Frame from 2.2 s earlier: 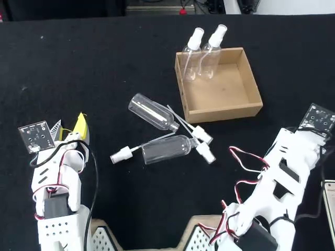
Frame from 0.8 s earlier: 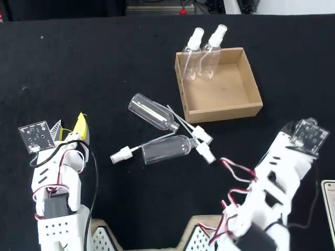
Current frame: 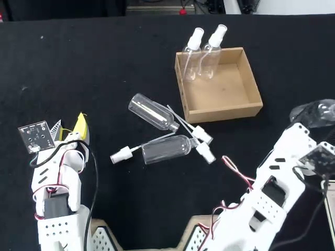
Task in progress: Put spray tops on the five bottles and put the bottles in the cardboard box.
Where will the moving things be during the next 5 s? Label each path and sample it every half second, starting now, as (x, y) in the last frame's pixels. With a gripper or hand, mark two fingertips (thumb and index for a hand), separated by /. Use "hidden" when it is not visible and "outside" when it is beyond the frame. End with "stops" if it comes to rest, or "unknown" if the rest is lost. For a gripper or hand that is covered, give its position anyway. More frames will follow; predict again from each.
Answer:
clear plastic bottle: (317, 113) (313, 119) (308, 125) (310, 131) (311, 136) (310, 136) (309, 135) (308, 135) stops
left gripper: (61, 120)/(82, 112) (61, 120)/(82, 112) (61, 120)/(82, 112) (68, 120)/(89, 114) (75, 119)/(96, 116) stops
right gripper: (315, 102)/(331, 128) (309, 109)/(327, 129) (301, 114)/(321, 129) (302, 121)/(321, 137) (302, 126)/(321, 142) (302, 124)/(321, 140) (301, 121)/(322, 137) (301, 117)/(322, 134) (302, 115)/(323, 134) (303, 114)/(324, 134) (301, 116)/(321, 134)

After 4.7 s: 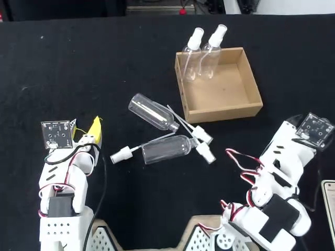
clear plastic bottle: (308, 135) (309, 131) (309, 125) (290, 122) (231, 123) (184, 131) (175, 137) stops
white spray top with tube: (135, 150) (135, 150) (135, 150) (135, 150) (135, 150) (135, 150) (135, 150) (135, 150) (134, 150) (109, 157) (72, 159)
left gripper: (76, 119)/(97, 116) (76, 119)/(97, 116) (76, 120)/(98, 117) (77, 126)/(99, 124) (89, 137)/(109, 137) (97, 143)/(116, 144) (98, 141)/(117, 142) (116, 149)/(128, 167) (120, 151)/(129, 163) (95, 156)/(102, 167) (58, 160)/(64, 170)
right gripper: (302, 115)/(323, 134) (302, 115)/(321, 133) (301, 113)/(321, 128) (278, 112)/(303, 121) (215, 116)/(244, 112) (167, 127)/(195, 113) (156, 136)/(181, 118) (155, 138)/(180, 120) stops

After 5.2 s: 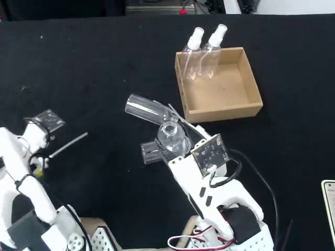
white spray top with tube: (50, 156) (50, 172) (50, 172) (46, 167) (42, 162) (39, 158) (37, 158) (36, 159) (37, 162) (29, 161) (15, 163)
left gripper: (36, 160)/(41, 171) (22, 163)/(33, 167) (24, 199)/(57, 173) (26, 186)/(52, 168) (29, 174)/(48, 164) (30, 166)/(44, 162) (28, 164)/(41, 164) (27, 164)/(37, 166) (27, 166)/(36, 169) (19, 164)/(24, 155) (7, 164)/(29, 154)

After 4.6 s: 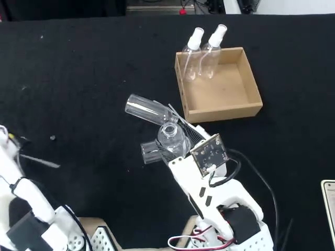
white spray top with tube: (18, 154) (14, 166) (16, 165) (20, 159) (22, 153) (24, 136) (30, 118) (105, 92) (170, 76) (176, 78) (172, 96)
left gripper: (5, 157)/(18, 145) (7, 167)/(33, 158) (9, 165)/(39, 157) (10, 158)/(40, 153) (12, 149)/(40, 147) (16, 128)/(37, 126) (25, 105)/(40, 104) (97, 71)/(121, 73) (166, 53)/(189, 60) (173, 55)/(194, 63) (169, 78)/(188, 86)

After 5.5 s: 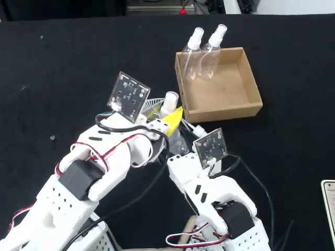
clear plastic bottle: (172, 140) (172, 140) (172, 140) (172, 140) (177, 143) (195, 134) (221, 113) (244, 79) (236, 63) (231, 63) (233, 62)
white spray top with tube: (168, 114) (169, 122) (170, 129) (169, 131) (174, 131) (195, 122) (225, 102) (247, 68) (238, 49) stops
left gripper: (164, 99)/(182, 107) (155, 98)/(178, 105) (145, 98)/(173, 103) (95, 101)/(124, 98) (64, 118)/(90, 108) (65, 131)/(89, 121) (67, 134)/(89, 124) (65, 130)/(88, 120) stops
right gripper: (154, 140)/(178, 125) (154, 140)/(178, 125) (154, 140)/(178, 125) (154, 140)/(178, 125) (161, 142)/(184, 127) (180, 129)/(206, 118) (206, 103)/(237, 98) (228, 67)/(261, 65) (223, 53)/(251, 51) (220, 52)/(244, 52) (222, 51)/(247, 52)

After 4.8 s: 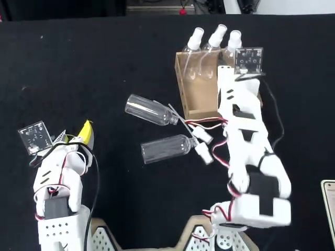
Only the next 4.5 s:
clear plastic bottle: (231, 64) (236, 60) (238, 57) (237, 56) (235, 58) (235, 57) (234, 57) stops
white spray top with tube: (233, 49) (240, 48) (242, 45) (241, 44) (240, 46) (240, 45) (238, 45) stops
right gripper: (220, 53)/(244, 53) (226, 48)/(250, 50) (228, 44)/(251, 47) (228, 42)/(250, 46) (227, 44)/(249, 47) (226, 43)/(249, 47) (224, 44)/(247, 47) stops
human hand: outside (285, 250)/(291, 234) (277, 250)/(286, 225) (266, 250)/(278, 218) (257, 249)/(271, 217) (252, 249)/(264, 217) (252, 249)/(263, 220) stops

